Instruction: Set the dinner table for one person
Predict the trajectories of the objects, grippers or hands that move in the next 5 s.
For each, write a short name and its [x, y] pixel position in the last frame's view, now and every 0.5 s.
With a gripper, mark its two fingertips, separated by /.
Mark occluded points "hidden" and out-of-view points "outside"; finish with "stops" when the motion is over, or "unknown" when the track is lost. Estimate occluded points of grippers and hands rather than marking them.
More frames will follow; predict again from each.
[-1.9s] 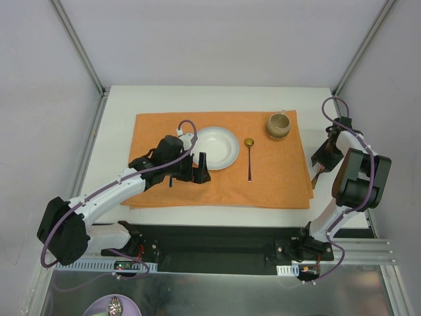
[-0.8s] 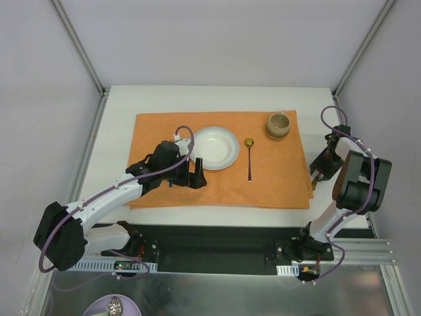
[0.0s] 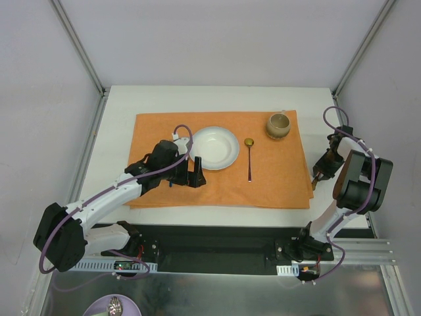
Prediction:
iridescent knife: [322, 169] [325, 169] [327, 172] [326, 172] [326, 172] [325, 172] [325, 171] [326, 172] [329, 174] stops
robot's right gripper: [315, 176]/[319, 179] [317, 178]/[317, 178] [321, 181]/[322, 181] [329, 177]/[329, 177] [320, 176]/[328, 181] [315, 181]/[322, 186] [319, 183]/[319, 183] [325, 177]/[325, 177] [321, 171]/[328, 176] [312, 179]/[319, 184] [321, 179]/[328, 185]

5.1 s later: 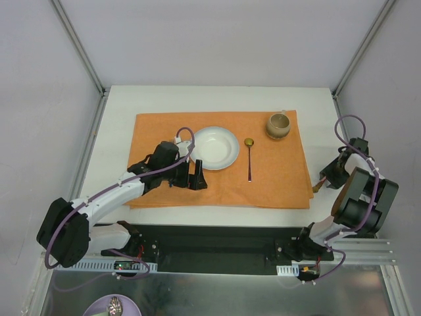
iridescent knife: [329, 174] [329, 174] [329, 174] [329, 174] [330, 176] [332, 178] [334, 173] [328, 162] [298, 161] [276, 166] [267, 165]
robot's right gripper: [322, 179]/[328, 185] [322, 179]/[329, 186] [324, 178]/[330, 184] [324, 179]/[330, 184] [325, 179]/[330, 184] [328, 181]/[329, 183] [329, 180]/[330, 181] [330, 167]/[331, 168] [292, 166]/[293, 166] [271, 173]/[272, 174] [264, 169]/[265, 169]

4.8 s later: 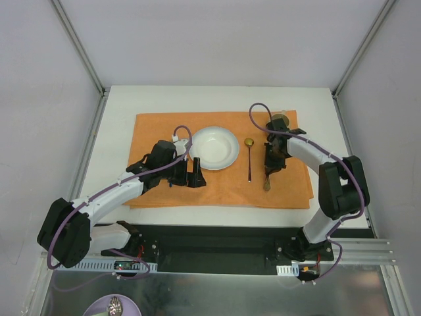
iridescent knife: [269, 167] [263, 161] stops
robot's left gripper: [188, 179]/[206, 183] [188, 179]/[206, 183] [188, 179]/[206, 183] [188, 179]/[205, 182] [188, 179]/[205, 182] [188, 179]/[205, 182] [188, 179]/[205, 182] [186, 177]/[205, 181] [175, 170]/[196, 172] [148, 164]/[171, 162] [137, 170]/[160, 167]
robot's right gripper: [267, 172]/[268, 173] [262, 166]/[263, 166] [261, 164]/[263, 164] [262, 162]/[263, 162] [261, 161]/[262, 161] [261, 164]/[263, 164] [257, 164]/[267, 165] [261, 151]/[276, 153] [285, 153]/[309, 159] [294, 167]/[318, 176] [298, 172]/[320, 182]

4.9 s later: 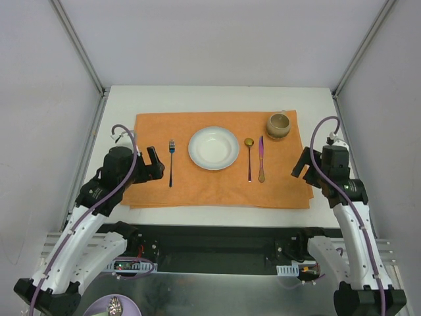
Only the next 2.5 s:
robot's left gripper: [139, 169]/[163, 165] [121, 171]/[146, 166] [112, 182]/[136, 175] stops
robot's right gripper: [295, 170]/[318, 179] [305, 174]/[329, 186] [308, 180]/[332, 191] stops

